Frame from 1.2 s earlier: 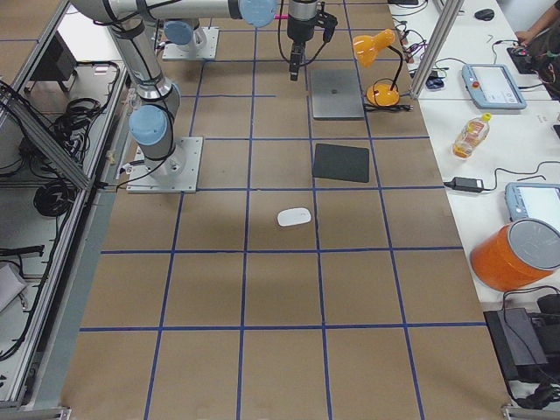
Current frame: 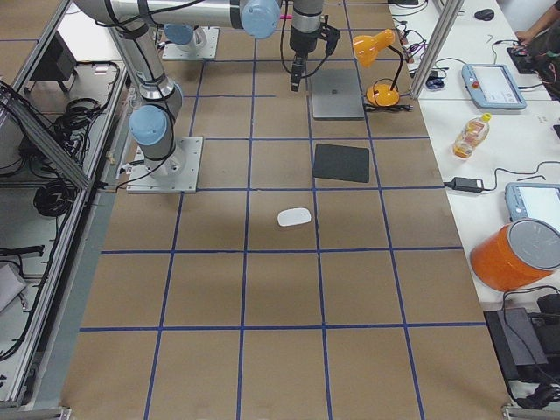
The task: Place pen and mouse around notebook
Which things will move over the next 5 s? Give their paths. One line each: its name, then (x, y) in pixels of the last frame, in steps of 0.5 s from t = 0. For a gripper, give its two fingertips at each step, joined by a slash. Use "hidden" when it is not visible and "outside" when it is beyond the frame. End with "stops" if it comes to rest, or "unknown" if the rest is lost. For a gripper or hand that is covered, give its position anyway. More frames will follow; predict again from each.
pink pen: (286, 17) (286, 17) (286, 17) (286, 17) (286, 17) (286, 17) (286, 18) (286, 20) (285, 36) (283, 56) (280, 70)
robot's left gripper: outside outside outside (283, 1)/(284, 10) (283, 11)/(283, 20) (282, 16)/(283, 20) (282, 16)/(282, 18) (282, 19)/(282, 21) (281, 37)/(283, 38) (284, 60)/(287, 61) (281, 83)/(284, 84)
robot's right gripper: (300, 74)/(295, 91) (300, 109)/(298, 130) (300, 154)/(301, 176) (305, 170)/(307, 192) (307, 179)/(312, 201) (300, 192)/(304, 215) (299, 201)/(302, 224) (299, 205)/(302, 227) (298, 207)/(301, 229) stops

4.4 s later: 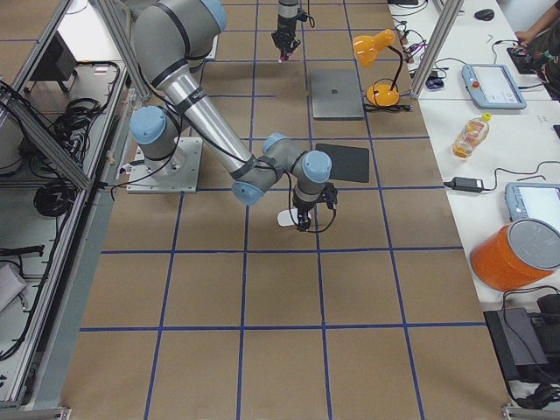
white computer mouse: (294, 217) (295, 217) (295, 217) (300, 213) (320, 192) (340, 172) (351, 160) (350, 157) stops
pink pen: (283, 54) (280, 68) (277, 83) (274, 94) hidden hidden hidden hidden hidden hidden hidden
robot's left gripper: (284, 57)/(287, 59) (282, 80)/(285, 81) (278, 93)/(281, 94) (278, 95)/(284, 97) (283, 78)/(301, 83) (289, 48)/(300, 58) (295, 10)/(299, 20) outside/(300, 0) outside outside outside
robot's right gripper: (296, 207)/(300, 229) (296, 208)/(299, 230) (296, 212)/(298, 227) (299, 210)/(302, 224) (320, 185)/(321, 198) (344, 164)/(344, 176) (355, 155)/(355, 167) (353, 154)/(352, 165) (352, 151)/(352, 162) (350, 134)/(350, 152) (327, 101)/(325, 119)

